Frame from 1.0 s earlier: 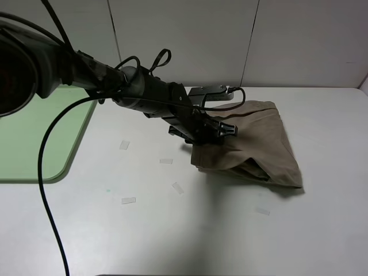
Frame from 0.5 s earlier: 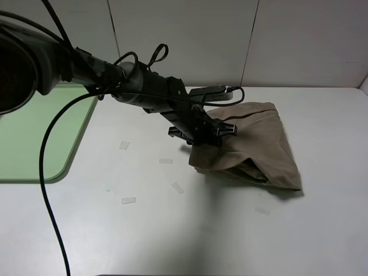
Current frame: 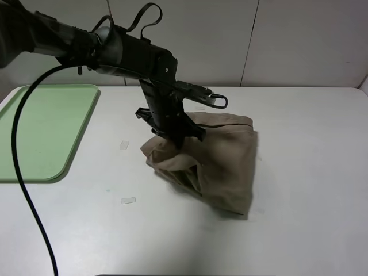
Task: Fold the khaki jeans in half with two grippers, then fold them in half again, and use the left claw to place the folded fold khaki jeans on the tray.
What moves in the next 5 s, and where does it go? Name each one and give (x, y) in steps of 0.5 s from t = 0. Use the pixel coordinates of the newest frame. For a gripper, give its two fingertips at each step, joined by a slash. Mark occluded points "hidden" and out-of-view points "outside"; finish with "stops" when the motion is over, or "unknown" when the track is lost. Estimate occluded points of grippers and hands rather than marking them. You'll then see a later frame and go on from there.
folded khaki jeans: (207, 160) (168, 141) (120, 128) (85, 120) (62, 120) (50, 120) (47, 121) stops
black robot gripper: (177, 149)/(181, 148) (141, 125)/(145, 124) (95, 112)/(99, 111) (59, 105)/(63, 104) (32, 107)/(35, 106) (18, 113)/(22, 112) (6, 112)/(25, 110) (0, 94)/(15, 88) (0, 83)/(22, 79) outside outside

